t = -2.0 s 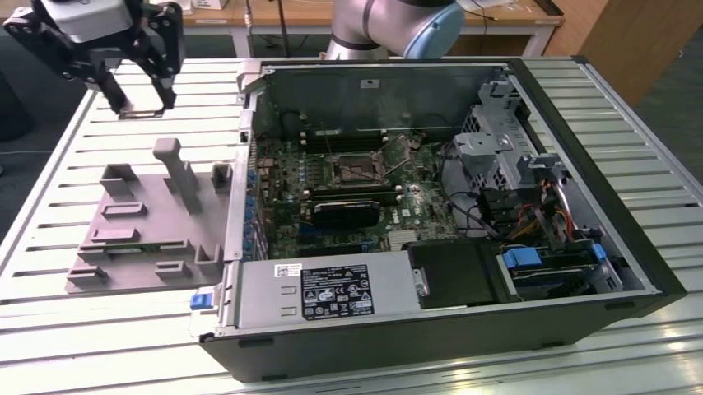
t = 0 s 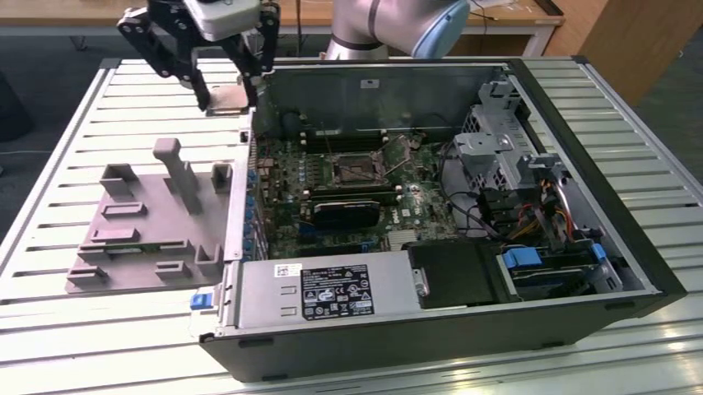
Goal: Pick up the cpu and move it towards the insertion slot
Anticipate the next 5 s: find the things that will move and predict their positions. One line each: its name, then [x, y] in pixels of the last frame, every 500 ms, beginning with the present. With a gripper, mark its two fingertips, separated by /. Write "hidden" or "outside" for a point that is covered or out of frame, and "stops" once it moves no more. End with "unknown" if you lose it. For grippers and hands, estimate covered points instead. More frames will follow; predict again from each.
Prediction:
square silver cpu: [227, 100] [248, 98] [267, 98] [286, 98] [304, 98] [320, 99] [331, 100] [340, 101] [347, 101] [353, 99] [359, 97]
gripper: [252, 101]/[212, 103] [272, 101]/[232, 103] [291, 100]/[251, 102] [309, 100]/[270, 102] [326, 100]/[287, 102] [340, 101]/[302, 103] [351, 103]/[313, 105] [360, 104]/[322, 106] [367, 103]/[330, 105] [373, 102]/[337, 103] [378, 100]/[343, 102]

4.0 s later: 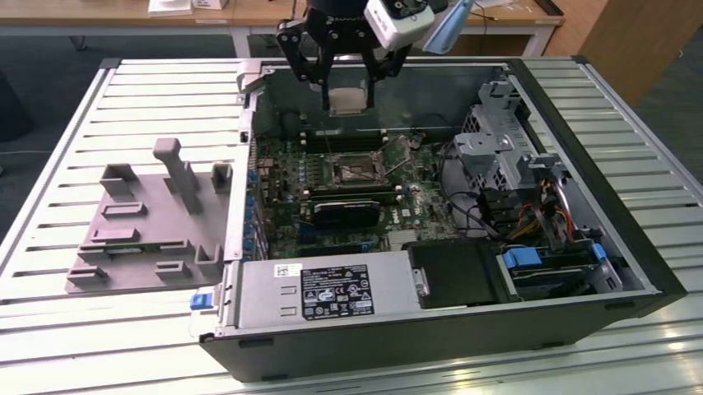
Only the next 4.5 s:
square silver cpu: [347, 101] [353, 99] [359, 97] [365, 95] [368, 94] [371, 94] [373, 93] [372, 90] stops
gripper: [367, 103]/[330, 105] [373, 102]/[337, 103] [378, 100]/[343, 102] [382, 98]/[348, 100] [388, 97]/[355, 99] [391, 97]/[358, 98] [389, 95]/[357, 96] [387, 92]/[356, 93] stops

